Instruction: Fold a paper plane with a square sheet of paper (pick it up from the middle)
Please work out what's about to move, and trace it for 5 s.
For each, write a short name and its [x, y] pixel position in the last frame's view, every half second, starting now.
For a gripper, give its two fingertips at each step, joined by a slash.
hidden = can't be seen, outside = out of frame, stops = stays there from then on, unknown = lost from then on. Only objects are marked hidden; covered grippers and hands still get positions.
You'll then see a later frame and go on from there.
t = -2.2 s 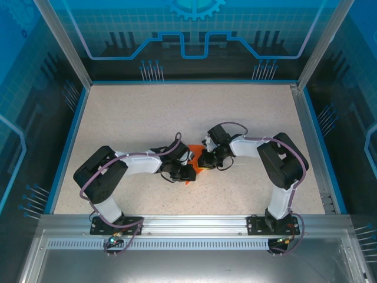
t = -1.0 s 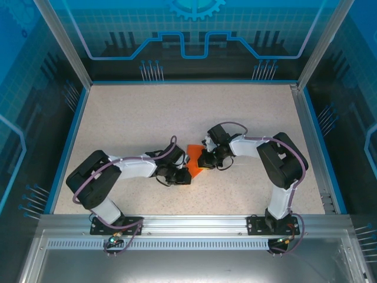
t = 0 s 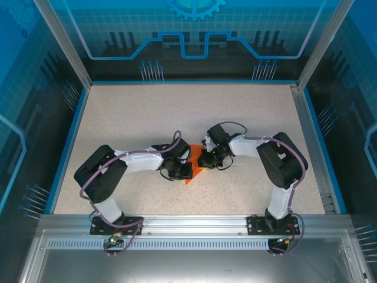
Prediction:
robot's left gripper: [189, 178]/[190, 178] [189, 178]/[190, 178] [189, 178]/[190, 178] [189, 178]/[189, 178] [189, 178]/[189, 178] [189, 178]/[190, 178] [189, 178]/[190, 178] [193, 171]/[194, 171] [197, 171]/[199, 171] [197, 174]/[199, 173] [196, 175]/[197, 175]
robot's right gripper: [199, 167]/[200, 168] [199, 166]/[201, 166] [194, 173]/[195, 173] [195, 174]/[195, 174] [203, 164]/[204, 164] [208, 159]/[209, 159] [199, 166]/[200, 166] stops

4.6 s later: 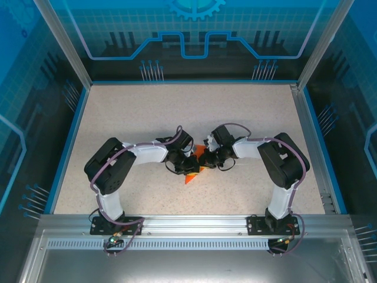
robot's left gripper: [197, 174]/[198, 173] [196, 175]/[197, 175] [194, 176]/[195, 176] [189, 180]/[191, 180] [184, 184]/[185, 184] [186, 173]/[188, 173] [187, 177]/[188, 177] [187, 177]/[188, 177] [187, 177]/[188, 176] [187, 177]/[188, 176] [187, 170]/[190, 169]
robot's right gripper: [199, 166]/[199, 166] [199, 166]/[199, 166] [198, 166]/[199, 166] [198, 166]/[199, 166] [198, 166]/[199, 166] [198, 166]/[199, 166] [199, 165]/[200, 166] [194, 171]/[195, 171] [200, 165]/[201, 165] [210, 154]/[213, 155] [216, 155]/[220, 156]

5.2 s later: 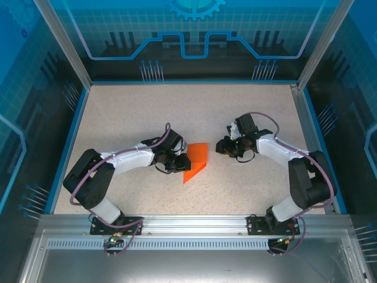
robot's left gripper: [187, 170]/[190, 169] [186, 170]/[189, 170] [187, 167]/[190, 167] [188, 164]/[190, 164] [188, 163]/[189, 163] [187, 164]/[188, 164] [186, 165]/[187, 165] [184, 167]/[187, 166] [185, 173]/[194, 174] [184, 174]/[194, 176] [184, 173]/[190, 175]
robot's right gripper: [216, 151]/[220, 153] [215, 147]/[219, 149] [214, 145]/[219, 147] [216, 151]/[222, 153] [205, 156]/[211, 159] [200, 158]/[206, 160] [196, 159]/[200, 160] stops

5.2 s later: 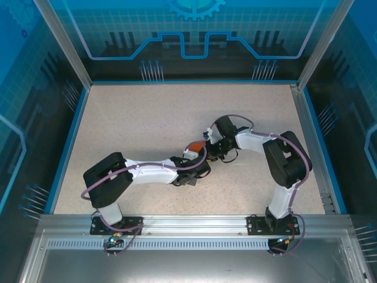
robot's left gripper: [182, 173]/[189, 175] [182, 171]/[187, 172] [183, 170]/[186, 171] [185, 169]/[185, 169] [184, 169]/[184, 169] [188, 169]/[188, 169] stops
robot's right gripper: [198, 160]/[199, 160] [198, 158]/[198, 158] [198, 158]/[198, 158] [197, 158]/[199, 158] [202, 148]/[207, 150] [196, 157]/[199, 157] [188, 156]/[190, 157] stops

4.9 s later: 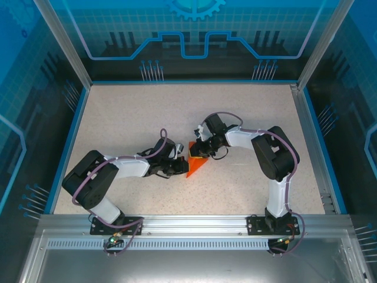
robot's left gripper: [188, 169]/[189, 169] [189, 173]/[189, 173] [190, 174]/[190, 174] [188, 175]/[188, 175] [185, 177]/[186, 177] [185, 177]/[185, 177] [186, 177]/[186, 177] [184, 178]/[186, 178] [184, 180]/[185, 179] [185, 183]/[185, 183] [185, 185]/[185, 185]

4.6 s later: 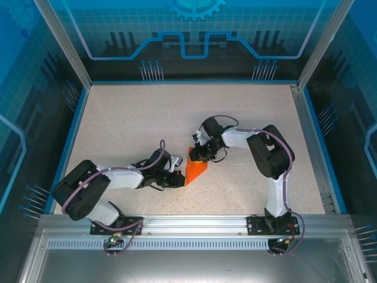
robot's left gripper: [185, 184]/[185, 184] [184, 185]/[185, 185] [181, 176]/[185, 176] [190, 174]/[193, 174] [190, 178]/[192, 177] [187, 180]/[190, 180] [183, 183]/[186, 183] [190, 178]/[193, 177] [188, 181]/[191, 181] [186, 187]/[188, 186] [179, 182]/[182, 181]

